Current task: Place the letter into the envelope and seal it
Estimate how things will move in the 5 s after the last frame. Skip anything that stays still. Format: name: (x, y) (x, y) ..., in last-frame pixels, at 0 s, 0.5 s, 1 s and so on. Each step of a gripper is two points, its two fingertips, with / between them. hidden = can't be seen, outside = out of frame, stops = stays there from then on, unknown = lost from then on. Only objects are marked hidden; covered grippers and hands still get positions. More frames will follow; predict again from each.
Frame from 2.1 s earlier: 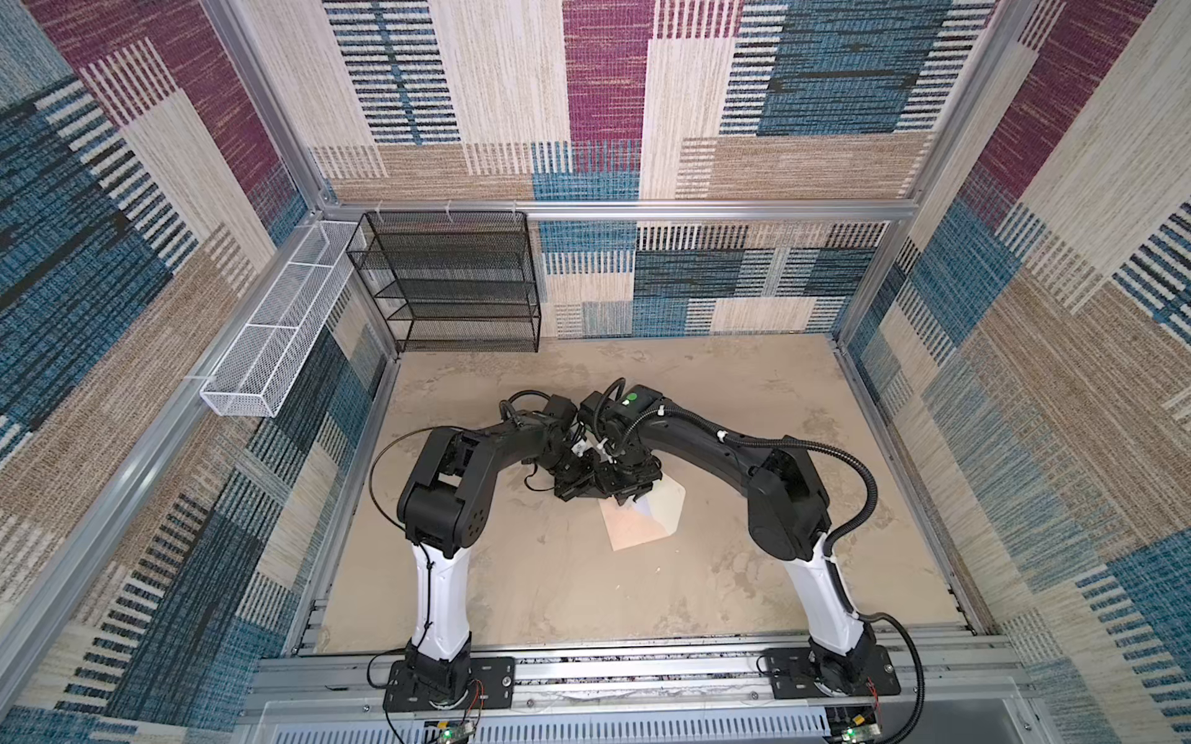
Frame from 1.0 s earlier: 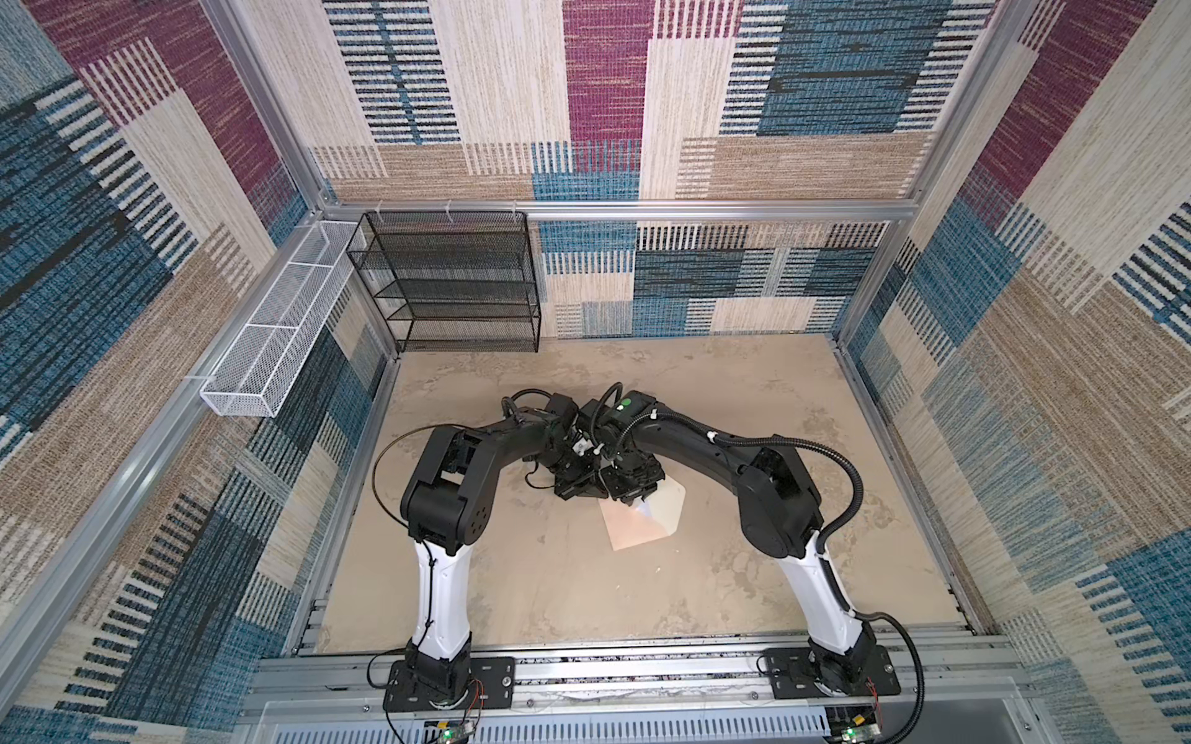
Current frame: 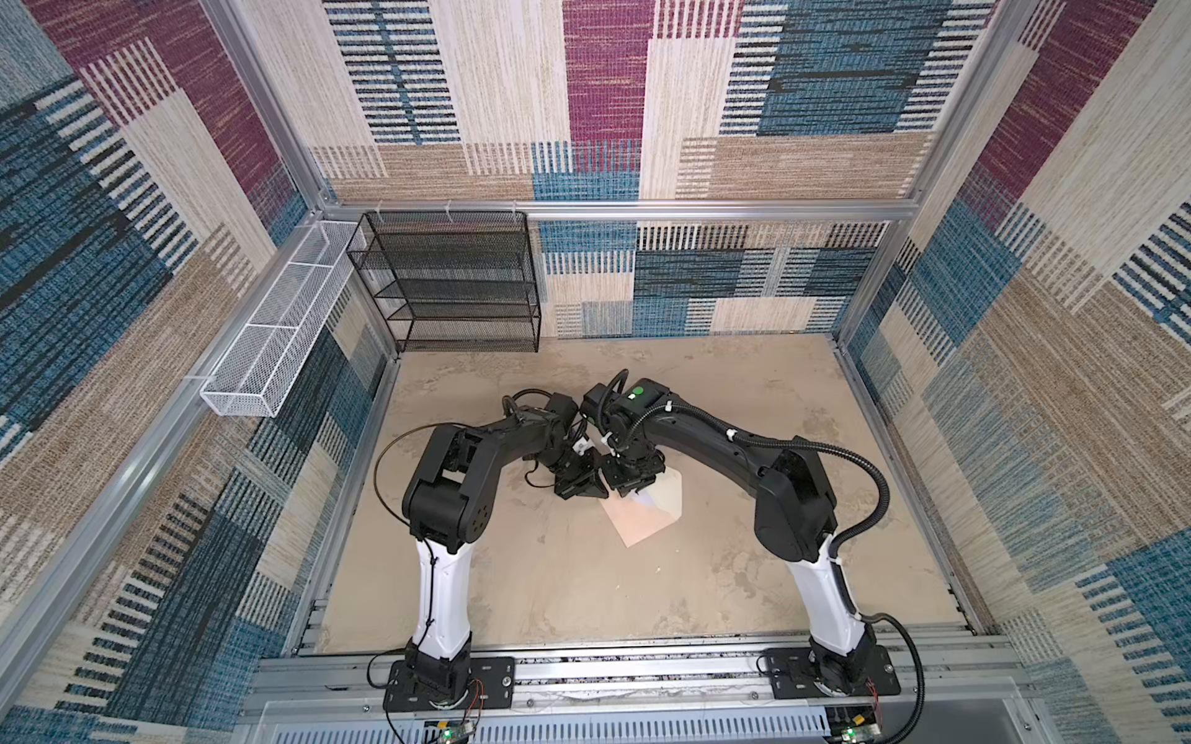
white glue stick: (631, 489) (629, 495) (631, 497) hidden hidden hidden (685, 409) (690, 387) stops
robot's left gripper: (606, 501)/(606, 501) (606, 501)/(607, 501) (606, 501)/(607, 501) (607, 501)/(607, 501) (609, 503)/(609, 503) (608, 474)/(621, 468) (634, 413)/(647, 400) (675, 380)/(688, 361) (691, 373)/(697, 364) stops
robot's right gripper: (624, 493)/(634, 490) (623, 502)/(634, 498) (629, 505)/(639, 500) (633, 500)/(643, 495) (651, 484)/(662, 480) (660, 448)/(671, 446) (679, 413)/(689, 411) (677, 382)/(687, 381) (673, 379)/(683, 377) (668, 394)/(688, 389) (668, 426)/(690, 415)

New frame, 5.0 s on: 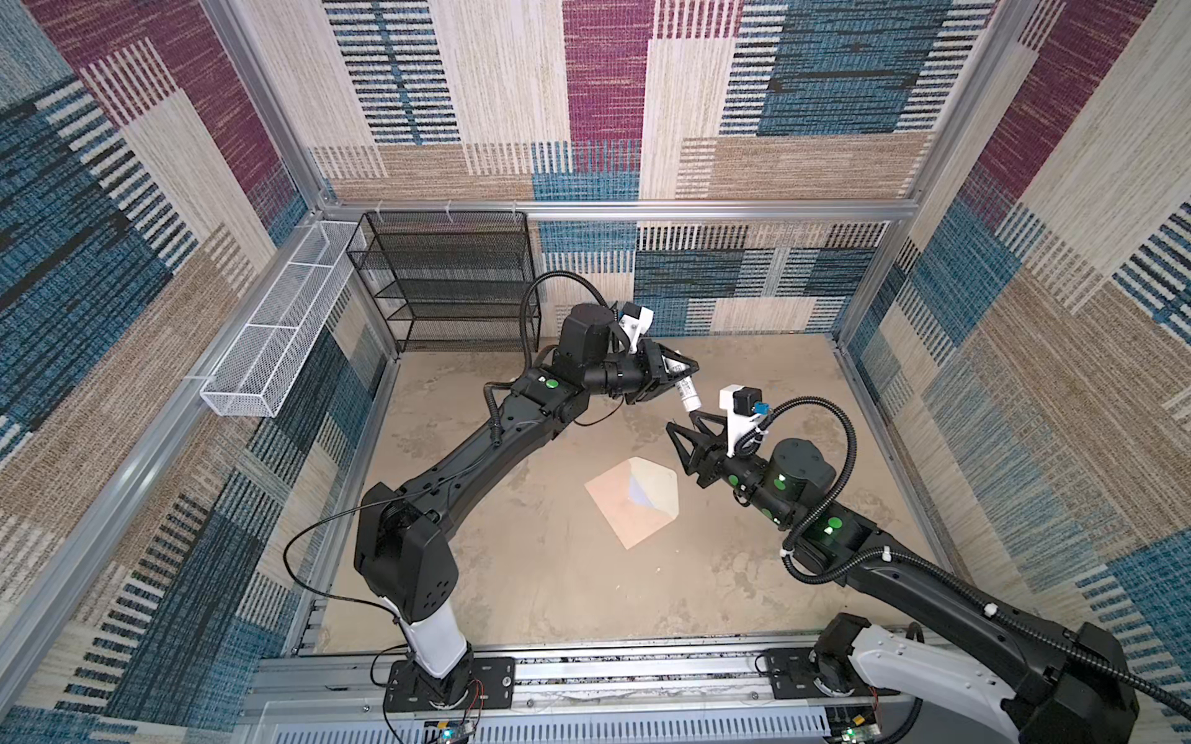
white glue stick: (683, 385) (649, 413) (607, 476) (600, 487) stops
robot's left gripper: (691, 373)/(697, 367) (653, 402)/(662, 397) (608, 465)/(617, 460) (602, 480)/(610, 474) (596, 490)/(604, 483) stops
robot's right gripper: (668, 426)/(690, 415) (671, 434)/(695, 426) (676, 440)/(694, 443) (663, 458)/(682, 463) (659, 471)/(678, 476) (657, 471)/(672, 476) (657, 471)/(668, 475) (646, 480)/(655, 485) (642, 488)/(647, 490) stops

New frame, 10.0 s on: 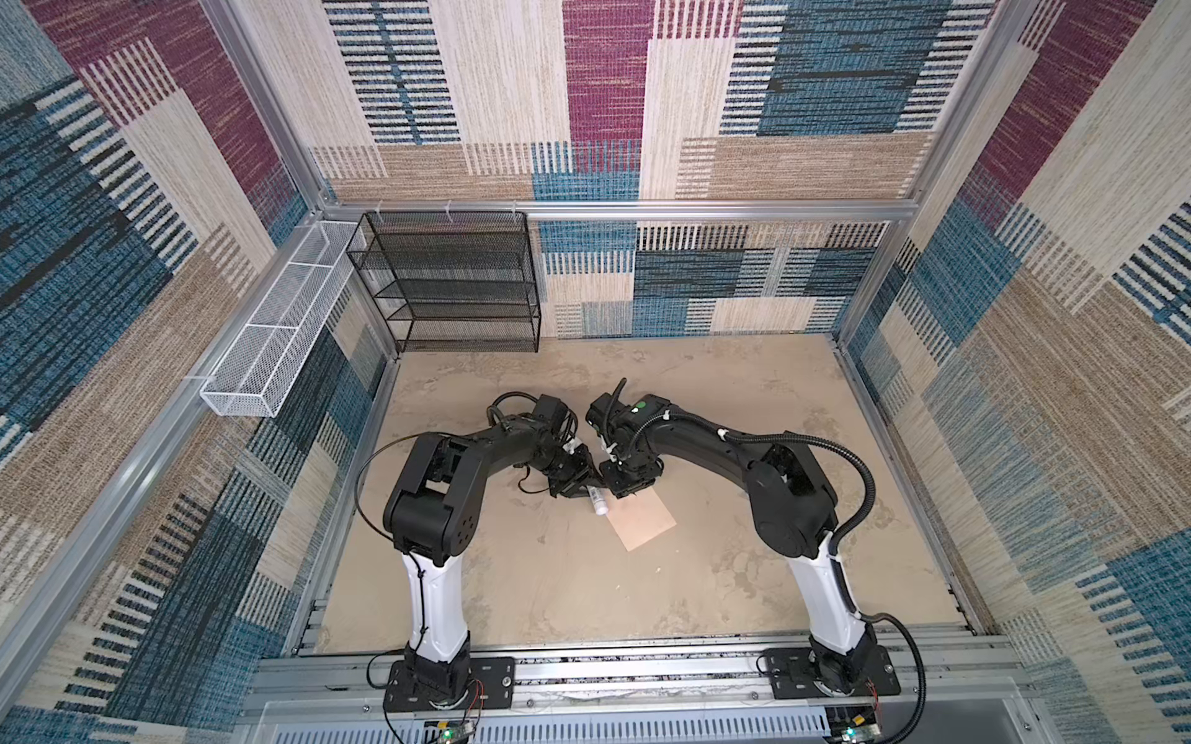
white glue stick: (595, 495) (595, 495) (595, 496) (594, 497) (594, 497) (595, 492) (598, 466) (606, 423) (633, 393) (657, 383) (664, 381)
robot's left gripper: (598, 493)/(606, 487) (598, 493)/(605, 487) (597, 495)/(605, 489) (596, 496)/(604, 490) (596, 496)/(604, 490) (596, 494)/(604, 488) (602, 467)/(609, 462) (608, 407)/(616, 403) (641, 378)/(649, 376) (666, 367)/(672, 368) (676, 368)/(681, 368)
robot's right gripper: (618, 495)/(632, 490) (631, 494)/(635, 492) (635, 506)/(638, 505) (633, 509)/(639, 507) (630, 510)/(638, 507) (614, 467)/(633, 461) (643, 438)/(664, 432) (652, 433)/(672, 424) (645, 441)/(662, 429) (650, 426)/(660, 417) (664, 416)/(674, 407)

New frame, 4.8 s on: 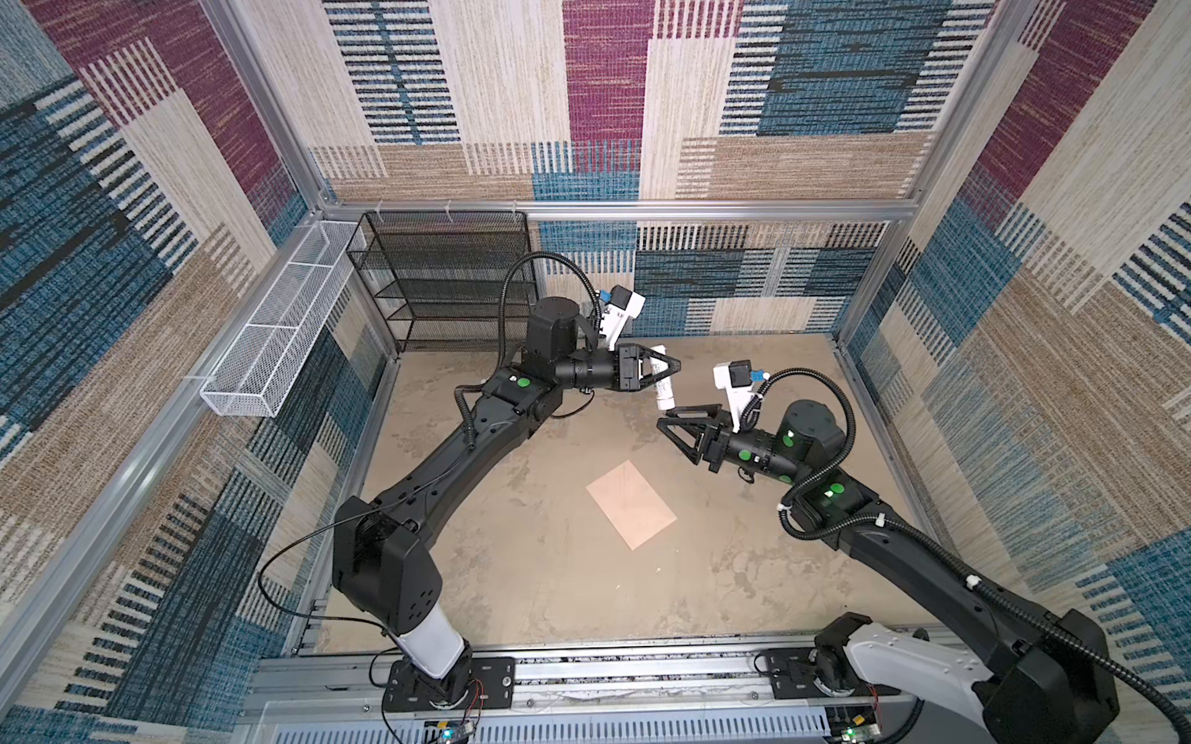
robot's left gripper: (674, 366)/(679, 366) (678, 371)/(683, 371) (682, 374)/(686, 375) (679, 370)/(685, 371) (662, 359)/(671, 359) (660, 360)/(670, 360) (656, 350)/(664, 352) stops
robot's right gripper: (659, 422)/(668, 412) (662, 416)/(669, 408) (660, 413)/(664, 408) (657, 409)/(661, 405) (645, 394)/(654, 391) (635, 405)/(657, 396) (659, 411)/(675, 398) (649, 408)/(657, 395) (649, 410)/(656, 396) (647, 403)/(651, 394) (647, 397)/(652, 390)

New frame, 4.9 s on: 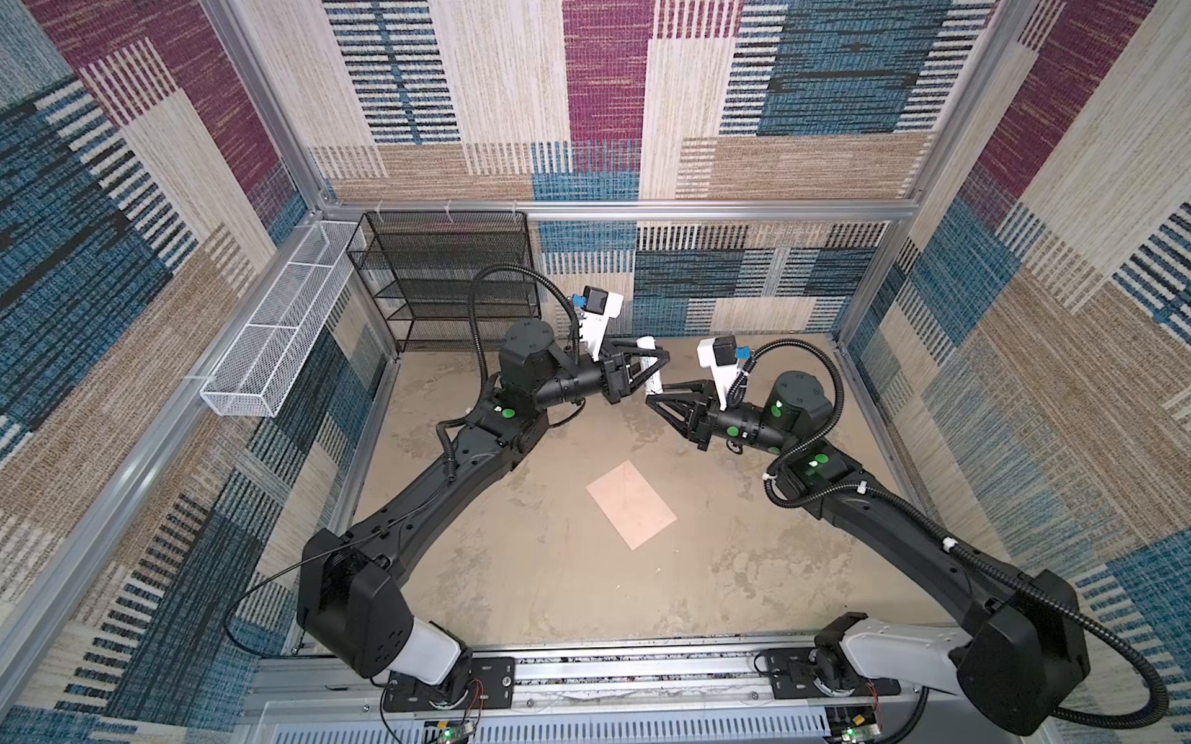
white glue stick: (649, 368) (649, 361) (640, 360) (629, 355) (633, 360) (639, 369) (641, 367) (643, 364) (650, 360) (641, 362) (625, 363)
robot's left gripper: (662, 352)/(668, 356) (655, 346)/(664, 347) (650, 344)/(660, 345) (629, 338)/(637, 338) (648, 348)/(653, 350) (652, 351)/(655, 354) (656, 351)/(659, 355) (657, 348)/(661, 352) (661, 346)/(669, 349) (657, 346)/(668, 349) (625, 344)/(635, 345)

